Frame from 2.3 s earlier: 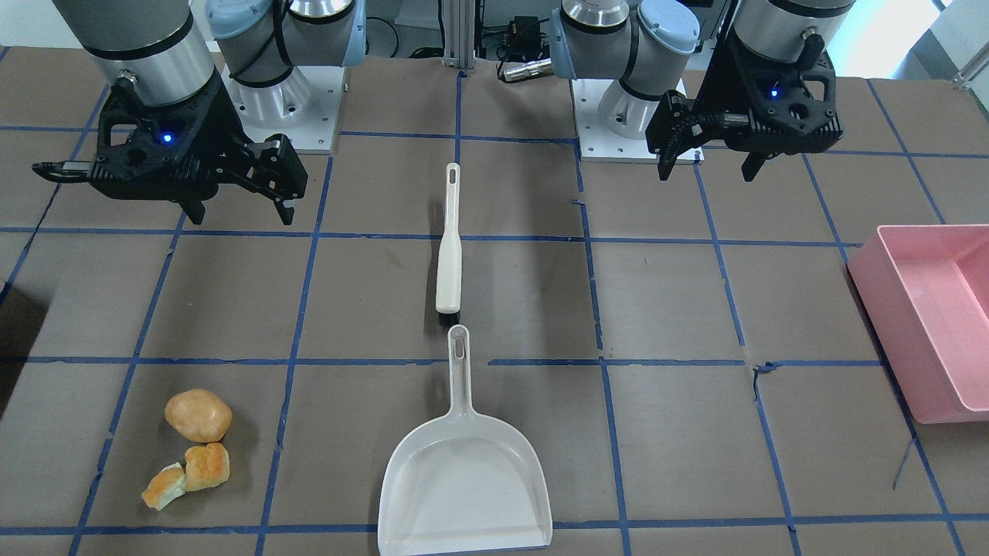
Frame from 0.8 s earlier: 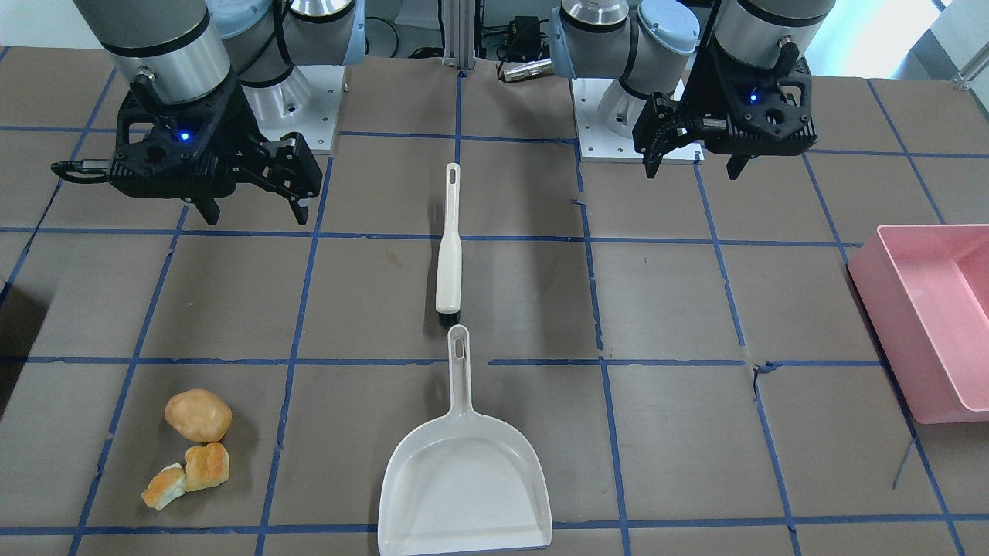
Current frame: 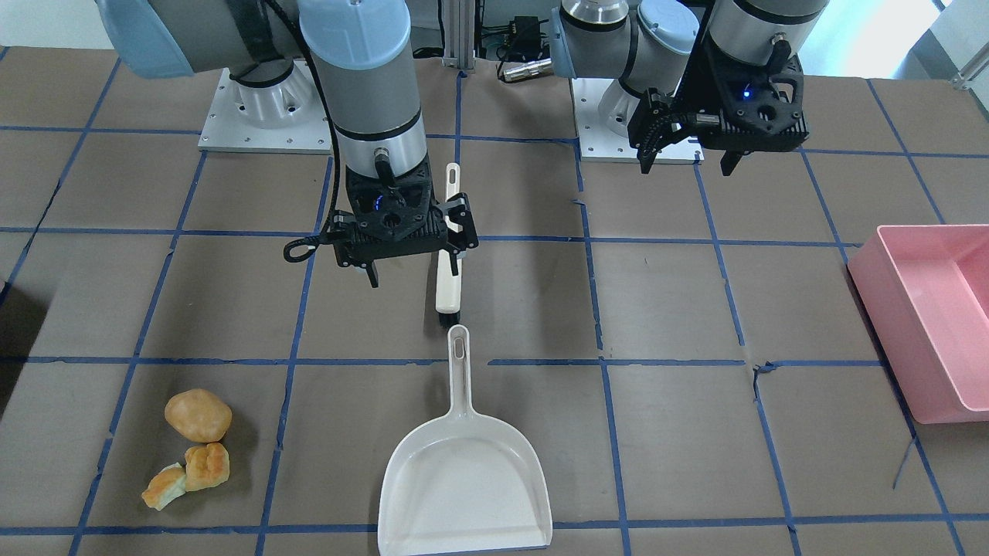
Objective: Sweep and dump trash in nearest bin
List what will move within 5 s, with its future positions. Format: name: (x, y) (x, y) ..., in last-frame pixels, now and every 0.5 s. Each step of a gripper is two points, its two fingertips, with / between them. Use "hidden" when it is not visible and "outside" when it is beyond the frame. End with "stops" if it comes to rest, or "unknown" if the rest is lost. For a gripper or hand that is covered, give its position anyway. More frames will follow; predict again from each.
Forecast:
white dustpan: (464, 469) (464, 469) (464, 469) (466, 469) (476, 467) (477, 470) (452, 477) (379, 467) (257, 440) (157, 420) (100, 406)
robot's left gripper: (719, 171)/(646, 170) (721, 170)/(648, 168) (721, 169)/(648, 168) (719, 169)/(646, 167) (718, 169)/(645, 167) (719, 169)/(645, 167) (714, 169)/(641, 167) (646, 169)/(579, 165) (556, 168)/(496, 165) (499, 176)/(445, 173) (470, 195)/(421, 190)
robot's right gripper: (450, 270)/(377, 280) (476, 315)/(407, 326) (498, 356)/(439, 368) (483, 357)/(433, 365) (476, 360)/(440, 366) (470, 363)/(449, 367) (437, 366)/(415, 372) (305, 332)/(279, 341) (159, 299)/(131, 313) (23, 296)/outside outside

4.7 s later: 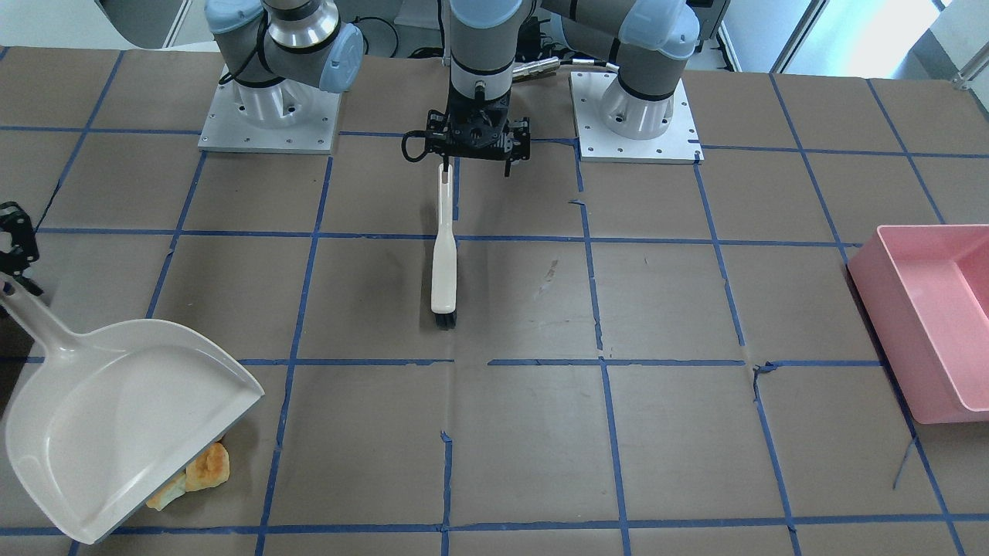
white dustpan: (124, 414) (88, 402) (56, 392) (57, 410) (59, 425) (64, 425) (69, 425) (73, 425) (75, 430) stops
white hand brush: (443, 250) (443, 251) (442, 252) (442, 252) (440, 253) (428, 261) (415, 268) (395, 286) (327, 366) (289, 415) (279, 429)
robot's left gripper: (486, 184)/(433, 180) (468, 197)/(420, 193) (467, 196)/(419, 192) (462, 198)/(423, 194) (457, 199)/(428, 196) (447, 199)/(433, 198) (443, 197)/(428, 195) (414, 222)/(398, 220) (346, 298)/(327, 295) (314, 342)/(296, 340) (293, 354)/(274, 354)

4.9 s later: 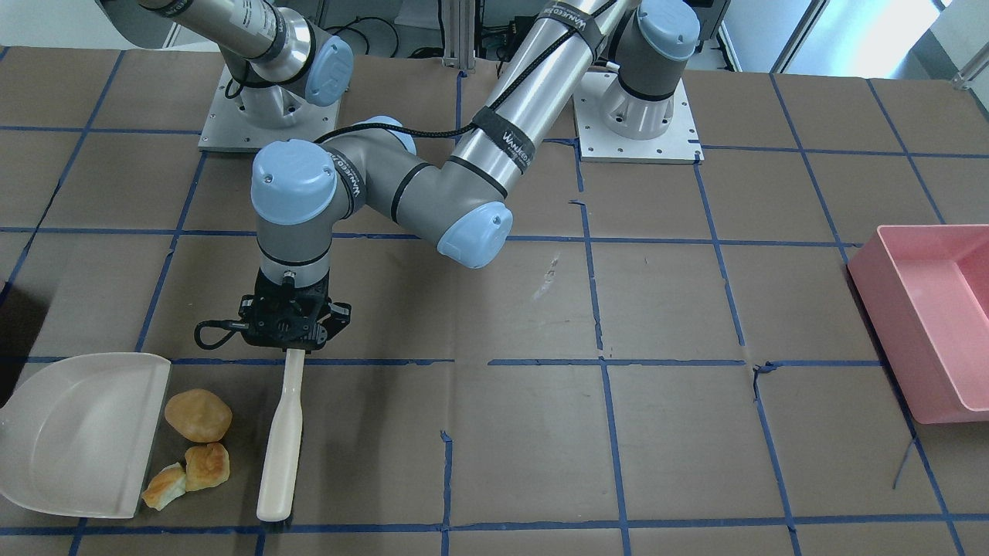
white dustpan: (77, 432) (79, 432) (80, 433) (80, 434) (81, 435) (82, 435) (89, 436) (102, 437) (115, 438) (109, 433) (84, 421)
white hand brush: (283, 431) (250, 418) (233, 413) (217, 409) (200, 402) (183, 394) (176, 392) (179, 393) (181, 395) (218, 396) (290, 397)
round brown bread roll: (198, 414) (198, 414) (191, 415) (183, 415) (168, 409) (153, 402) (146, 398) (147, 398) (148, 397) (135, 390) (109, 376)
golden bread chunk: (206, 466) (204, 466) (196, 466) (187, 466) (166, 463) (145, 459) (134, 457) (134, 457) (134, 457) (119, 451) (88, 439)
white and orange bread chunk: (164, 486) (164, 486) (162, 486) (161, 485) (142, 485) (124, 485) (115, 486) (117, 489) (120, 491) (103, 488) (68, 478)
robot's left gripper: (297, 354)/(278, 354) (273, 343)/(254, 342) (260, 333)/(242, 333) (242, 335)/(224, 334) (227, 332)/(208, 331) (218, 324)/(199, 322) (203, 318)/(185, 316) (201, 315)/(183, 313) (206, 317)/(188, 314) (232, 330)/(214, 328) (273, 348)/(254, 346)

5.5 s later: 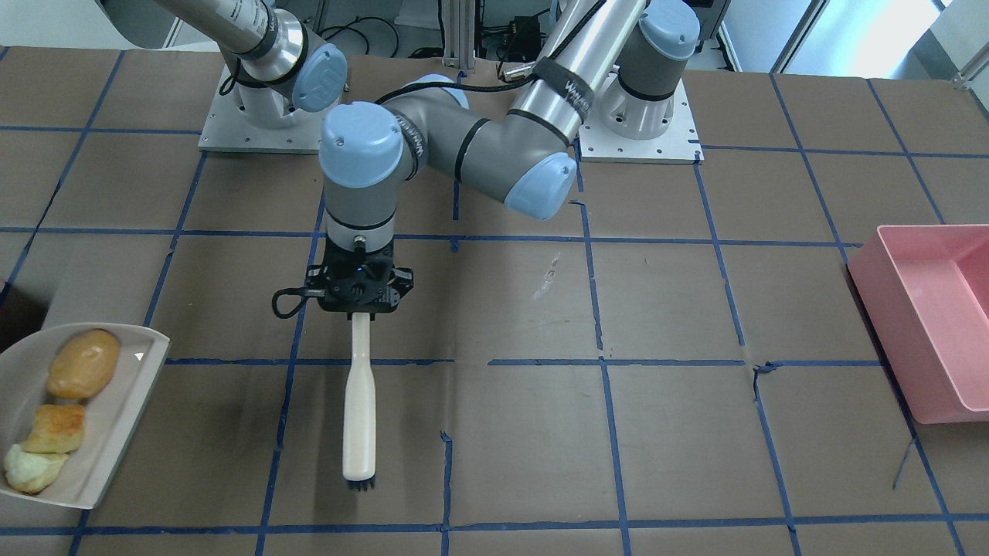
white dustpan: (59, 409) hidden hidden hidden hidden hidden hidden hidden hidden (6, 317) (76, 366)
white hand brush: (360, 398) (406, 350) (452, 301) (459, 293) (458, 293) (455, 292) (453, 291) (449, 288) (446, 286) stops
robot's left gripper: (374, 315)/(356, 315) (446, 245)/(430, 245) (466, 228)/(450, 227) (465, 229)/(450, 229) (464, 229)/(449, 228) (465, 229)/(450, 228) (467, 227)/(452, 226) (469, 226)/(453, 225) (480, 225)/(442, 224) (480, 225)/(440, 224) (508, 243)/(455, 243)

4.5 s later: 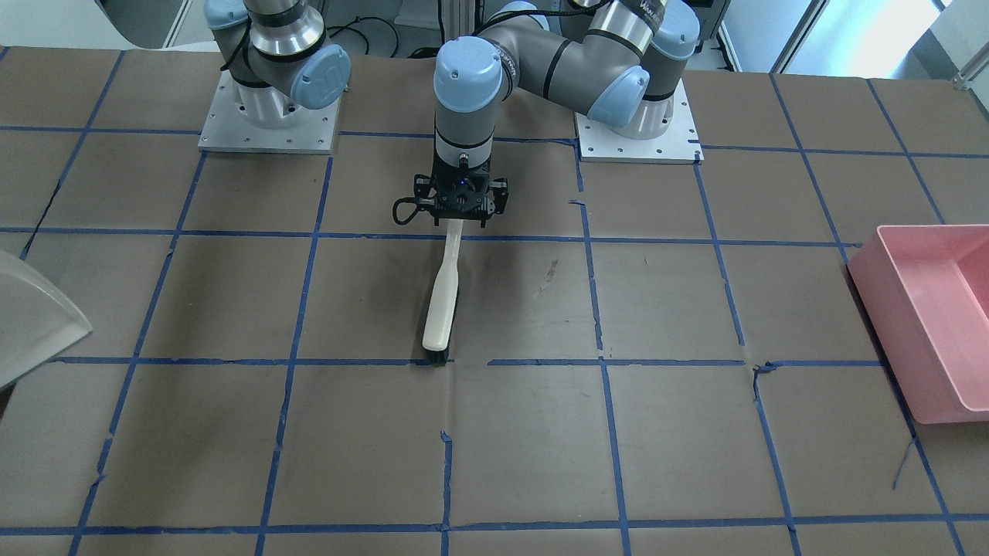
white dustpan: (6, 317) (80, 370) (154, 422) (229, 462) (307, 461) (369, 458) (401, 451) (433, 445) (454, 440) stops
robot's left gripper: (481, 226)/(440, 225) (510, 244)/(457, 245) (558, 255)/(499, 255) (622, 257)/(556, 254) (685, 249)/(614, 248) (696, 221)/(622, 219) (696, 209)/(622, 208) (696, 203)/(621, 201) stops
robot's right gripper: outside outside (104, 307)/(73, 318) (200, 347)/(172, 354) (299, 359)/(274, 363) (370, 343)/(348, 347) (414, 346)/(392, 349) (447, 338)/(426, 340) (458, 333)/(436, 335) (466, 333)/(419, 336) (423, 310)/(355, 309)

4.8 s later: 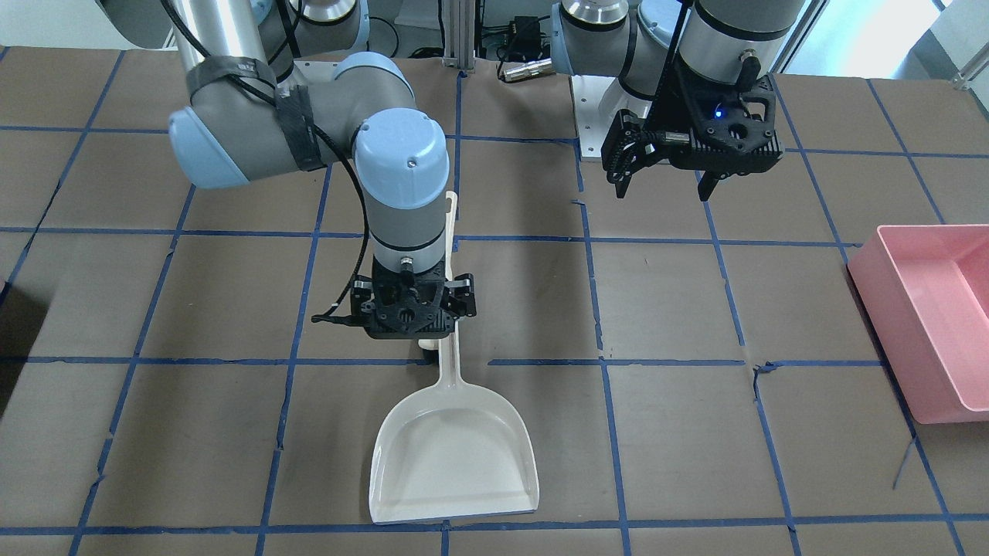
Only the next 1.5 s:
robot's right gripper: (450, 326)/(386, 327) (364, 261)/(288, 260) (297, 211)/(217, 205) (293, 208)/(213, 201)

